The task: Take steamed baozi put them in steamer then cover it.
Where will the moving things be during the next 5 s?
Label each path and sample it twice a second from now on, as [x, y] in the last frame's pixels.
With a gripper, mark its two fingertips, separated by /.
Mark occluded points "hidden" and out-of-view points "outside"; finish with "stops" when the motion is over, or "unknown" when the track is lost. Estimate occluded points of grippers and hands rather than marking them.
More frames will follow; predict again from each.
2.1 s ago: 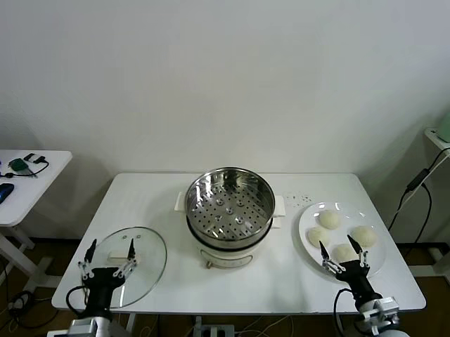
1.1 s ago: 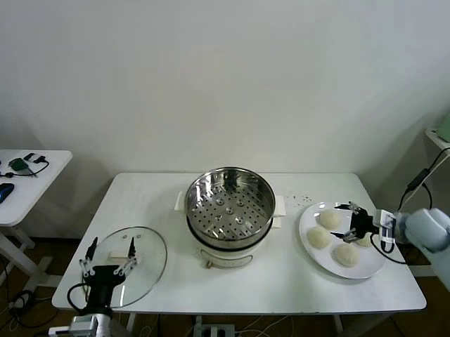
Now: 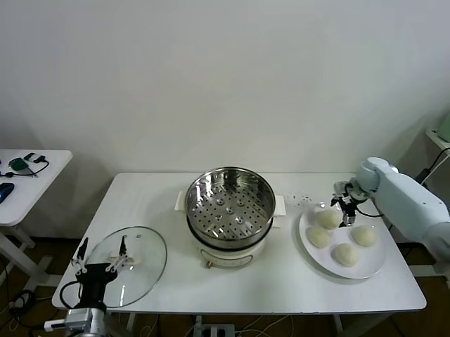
white steamed baozi: [329, 219] [327, 210] [326, 202] [316, 187] [275, 158] [239, 172] [231, 189] [231, 195] stops
robot's left gripper: [87, 237]/[122, 235] [83, 238]/[119, 236] [82, 238]/[118, 236] [83, 240]/[119, 238] [82, 245]/[119, 243] [78, 251]/[116, 249] [77, 257]/[114, 254] [77, 257]/[114, 254] [78, 256]/[116, 254] [83, 251]/[121, 249] [83, 248]/[121, 248]
robot's right gripper: [331, 209]/[339, 230] [328, 213]/[335, 231] [328, 208]/[335, 225] [303, 164]/[316, 180] [251, 155]/[272, 164] [223, 180]/[245, 180] [222, 194]/[243, 194] [222, 194]/[246, 194] [235, 167]/[260, 175] [296, 166]/[308, 190] [321, 206]/[327, 230]

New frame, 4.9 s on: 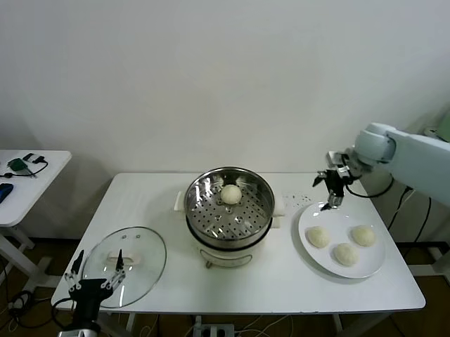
white steamed baozi: [319, 237] [319, 237] [317, 236] [318, 234] [316, 213] [289, 171] [234, 172] [213, 193] [207, 207] stops
robot's right gripper: [320, 199]/[326, 223] [322, 222]/[326, 245] [319, 228]/[323, 250] [321, 230]/[323, 247] [316, 198]/[319, 216] [280, 153]/[282, 171] [225, 169]/[227, 188] [209, 195]/[212, 214] [209, 201]/[212, 224] [214, 191]/[218, 215] [259, 171]/[265, 195]

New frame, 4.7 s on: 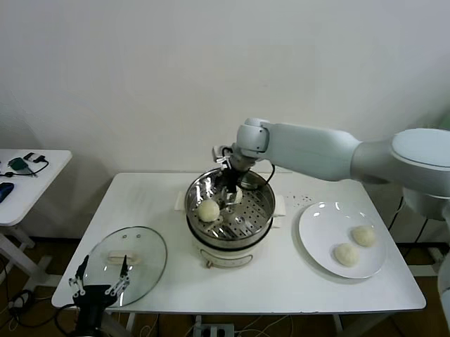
white steamed baozi: [346, 254] [346, 254] [346, 254] [346, 254] [346, 254] [345, 253] [323, 221] [288, 181] [245, 206] [229, 226] [227, 227]
robot's left gripper: [88, 254]/[125, 254] [87, 251]/[124, 251] [88, 254]/[125, 253] [92, 258]/[128, 258] [92, 260]/[129, 261] [91, 260]/[127, 261] [93, 261]/[130, 262] [91, 262]/[128, 263] [88, 262]/[125, 262] stops
robot's right gripper: [225, 181]/[229, 204] [287, 177]/[294, 202] [334, 222]/[343, 247] [347, 241]/[356, 267] [343, 244]/[352, 268] [344, 244]/[351, 263] [318, 198]/[333, 216] [270, 180]/[291, 190] [229, 213]/[252, 215] [216, 229]/[242, 229] [223, 209]/[251, 211]

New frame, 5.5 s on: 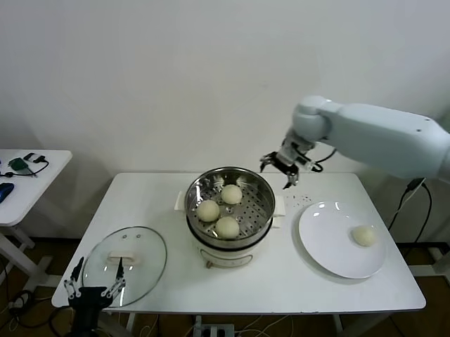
white steamed baozi: [364, 236] [364, 236] [364, 236] [363, 236] [359, 229] [342, 198] [315, 196] [285, 201] [256, 206] [250, 210] [250, 211]
robot's left gripper: [83, 256]/[121, 257] [82, 256]/[120, 256] [78, 260]/[117, 260] [78, 261]/[117, 261] [80, 261]/[118, 261] [86, 259]/[124, 260] [99, 254]/[136, 257] [102, 249]/[139, 253] stops
robot's right gripper: [276, 170]/[296, 190] [336, 195]/[346, 219] [360, 217]/[367, 241] [364, 226]/[371, 249] [362, 229]/[368, 246] [342, 192]/[345, 209] [288, 161]/[291, 179] [254, 181]/[258, 200] [251, 199]/[255, 217] [250, 198]/[255, 221] [258, 181]/[263, 205]

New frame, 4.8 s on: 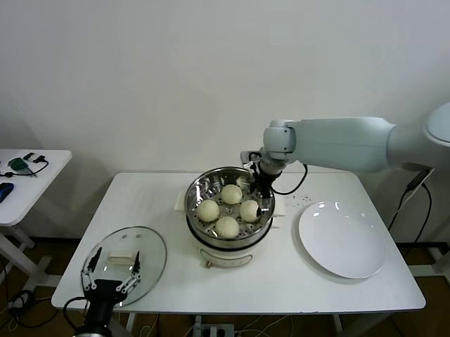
glass lid with white handle: [124, 267] [124, 267] [124, 267] [124, 267] [124, 267] [124, 267] [124, 267] [123, 264] [121, 248] [119, 229] [133, 211]
robot's left gripper: [102, 247]/[138, 251] [97, 243]/[134, 247] [94, 238]/[132, 242] [89, 233]/[125, 242] [110, 238]/[124, 257] [121, 243]/[124, 262] [121, 234]/[124, 252] [123, 231]/[125, 242] [119, 231]/[120, 233] [104, 210]/[105, 212] [134, 177]/[135, 179]
robot's right gripper: [254, 191]/[260, 214] [262, 163]/[264, 189] [278, 148]/[266, 171] [310, 158]/[289, 172] [344, 192]/[320, 199] [352, 209]/[328, 215] [354, 217]/[329, 223] [354, 222]/[329, 227] [355, 223]/[330, 229] [354, 221]/[330, 227] [349, 217]/[325, 224]

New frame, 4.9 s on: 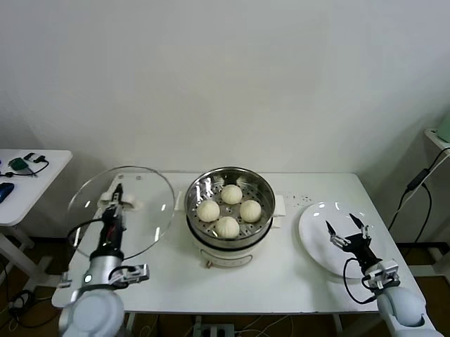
glass lid with white handle: [121, 214] [182, 197] [221, 197] [228, 200] [230, 201] stops
robot's left gripper: [121, 183]/[122, 185] [182, 168]/[183, 170] [223, 167]/[223, 169] [230, 171]/[231, 173] [230, 171]/[230, 173] [230, 175]/[231, 177] [231, 175]/[231, 177] [230, 173]/[231, 183] [223, 172]/[225, 193] [197, 172]/[206, 194] [137, 191]/[165, 205]
robot's right gripper: [350, 218]/[326, 225] [351, 217]/[327, 223] [355, 218]/[331, 225] stops

